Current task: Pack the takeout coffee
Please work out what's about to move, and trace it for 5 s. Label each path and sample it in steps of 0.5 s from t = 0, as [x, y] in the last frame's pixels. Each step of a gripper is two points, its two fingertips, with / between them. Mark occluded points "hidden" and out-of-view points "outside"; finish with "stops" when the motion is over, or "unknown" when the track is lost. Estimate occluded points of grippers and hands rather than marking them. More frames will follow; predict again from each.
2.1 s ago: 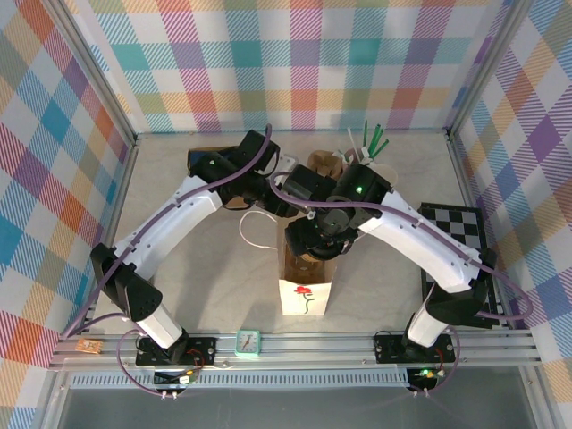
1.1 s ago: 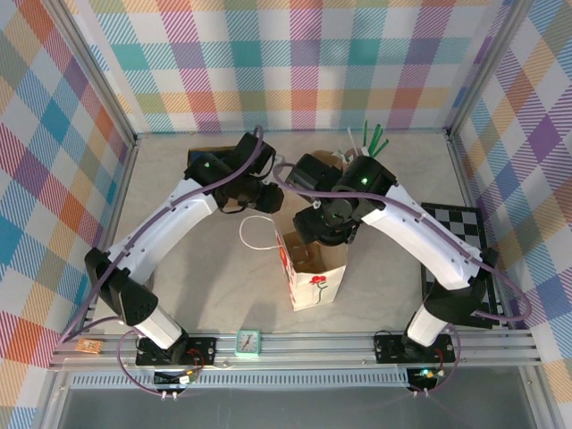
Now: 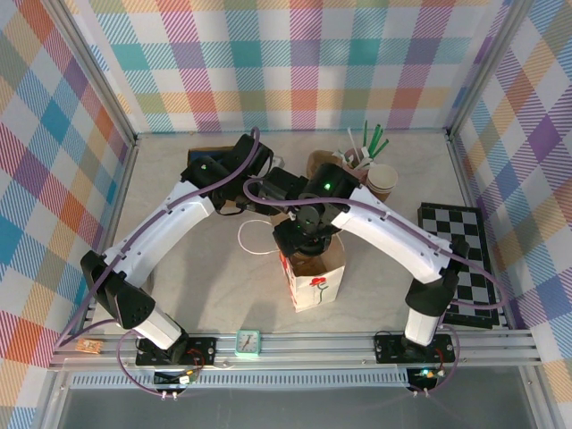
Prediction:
coffee cup with black lid: [311, 245] [312, 248] [313, 246] [316, 254] [316, 257] [315, 260] [317, 262] [323, 257] stops
robot's left gripper: [268, 202]/[279, 205] [268, 202]/[279, 205] [269, 201]/[279, 204] [269, 202]/[279, 204] [269, 202]/[279, 205] [269, 203]/[279, 206] [269, 203]/[277, 206] [271, 204]/[279, 206] [272, 202]/[281, 204] [272, 202]/[281, 204] [257, 195]/[279, 199]
robot's right gripper: [291, 245]/[320, 229] [293, 247]/[324, 234] [295, 245]/[325, 232] [300, 255]/[329, 242] [302, 258]/[331, 245] [298, 262]/[327, 250] [301, 263]/[331, 252] [309, 254]/[339, 242] [306, 261]/[335, 248] stops

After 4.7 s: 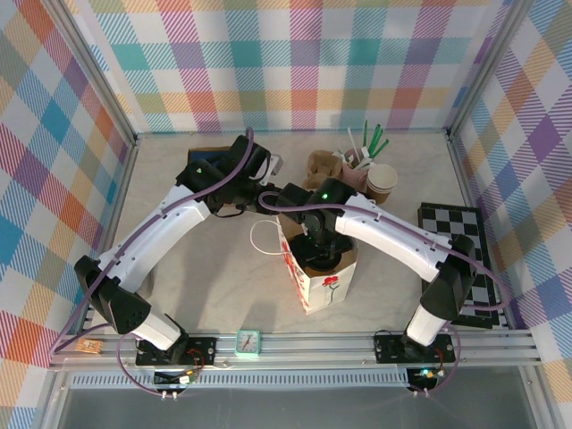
robot's left gripper: [269, 201]/[281, 204] [248, 192]/[272, 197] [245, 210]/[268, 215] [256, 220]/[274, 222] [261, 199]/[279, 200] [270, 199]/[281, 200] [276, 202]/[281, 202] stops

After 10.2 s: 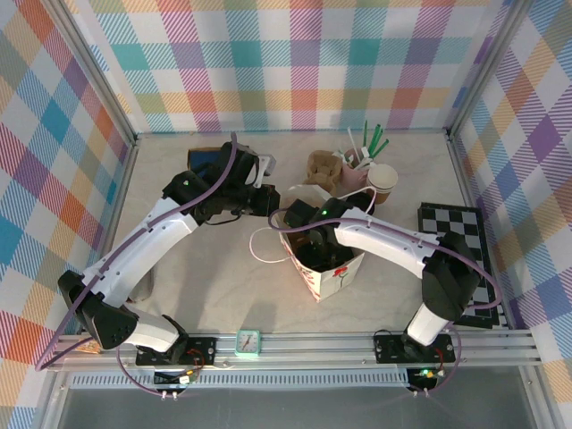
white paper bag with rose print: [320, 243] [321, 242] [322, 241] [323, 240] [324, 239] [325, 238] [328, 235] stops

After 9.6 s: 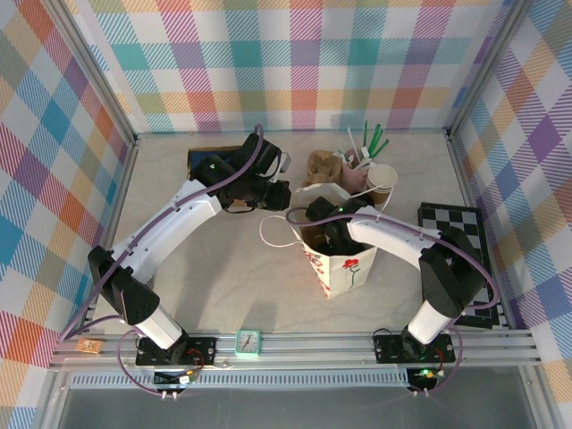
white paper bag with rose print: [332, 239] [332, 239] [333, 239] [333, 240] [333, 240] [329, 236] [326, 233] [324, 230] [323, 226] [321, 223] [320, 218]
brown pulp cup carrier: [326, 247] [326, 247] [326, 247] [326, 247] [326, 247] [323, 242] [320, 237] [317, 233] [314, 229] [312, 225] [310, 218]
stack of pulp cup carriers: [323, 172] [323, 172] [323, 172] [323, 172] [323, 172] [323, 172] [323, 170] [322, 168] [321, 166] [321, 163] [320, 159]
robot's left gripper: [283, 201]/[286, 202] [283, 201]/[286, 202] [283, 202]/[286, 202] [283, 202]/[286, 202] [283, 203]/[286, 204] [282, 203]/[285, 203] [279, 203]/[286, 204] [275, 202]/[290, 205] [273, 201]/[289, 203] stops
robot's right gripper: [326, 268]/[352, 260] [326, 268]/[351, 260] [326, 268]/[351, 260] [325, 269]/[351, 261] [325, 269]/[351, 261] [324, 267]/[349, 259] [322, 264]/[346, 255] [321, 263]/[346, 255] [319, 260]/[344, 252] [315, 253]/[339, 245] [307, 243]/[331, 236]

